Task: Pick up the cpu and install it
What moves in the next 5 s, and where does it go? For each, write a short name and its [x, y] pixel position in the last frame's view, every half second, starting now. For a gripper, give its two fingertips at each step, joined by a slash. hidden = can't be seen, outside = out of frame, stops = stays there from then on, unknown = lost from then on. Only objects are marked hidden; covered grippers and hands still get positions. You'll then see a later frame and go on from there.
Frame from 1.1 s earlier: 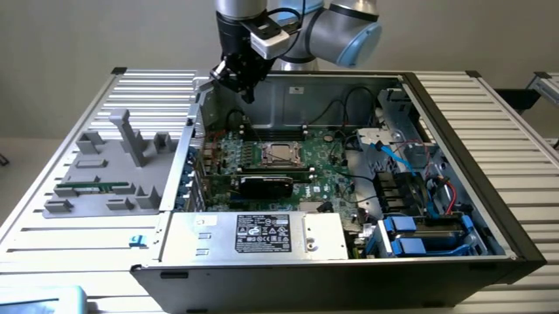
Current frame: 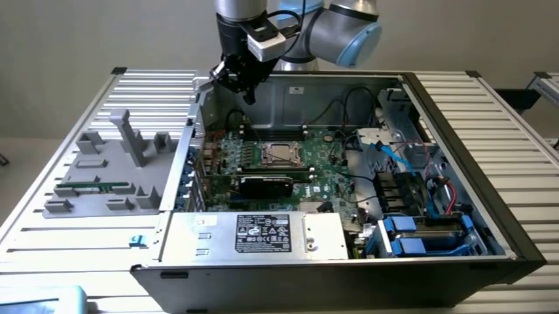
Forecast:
gripper: [249, 102]/[250, 102] [249, 102]/[250, 102] [249, 102]/[249, 102] [247, 101]/[247, 100] [245, 96]/[245, 96] [242, 98]/[243, 98] [241, 103]/[242, 103] [242, 107]/[242, 107] [242, 110]/[243, 110] [242, 114]/[242, 114] [241, 115]/[241, 115]

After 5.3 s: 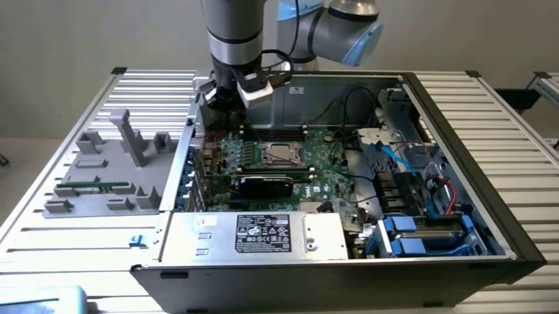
thin metal CPU socket lever: [255, 133] [255, 133] [255, 133] [255, 133] [255, 132] [256, 132] [257, 131] [259, 131] [261, 130] [264, 130] [268, 131]
gripper: [241, 117]/[241, 117] [241, 120]/[241, 120] [241, 123]/[242, 123] [242, 124]/[242, 124] [242, 124]/[243, 124] [245, 124]/[246, 124] [248, 123]/[249, 123] [251, 121]/[251, 121] [254, 120]/[254, 120] [256, 119]/[256, 119] [259, 119]/[259, 119]

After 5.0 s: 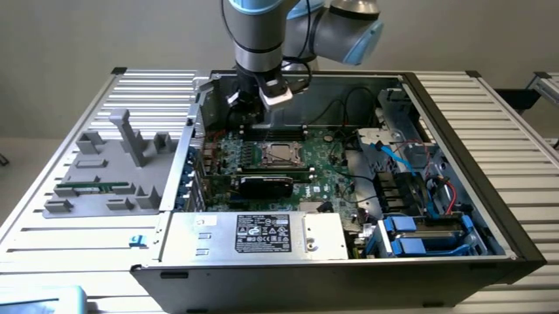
gripper: [259, 119]/[259, 119] [260, 119]/[260, 119] [260, 120]/[260, 120] [262, 121]/[262, 120] [264, 122]/[264, 122] [266, 124]/[266, 123] [268, 126]/[268, 126] stops

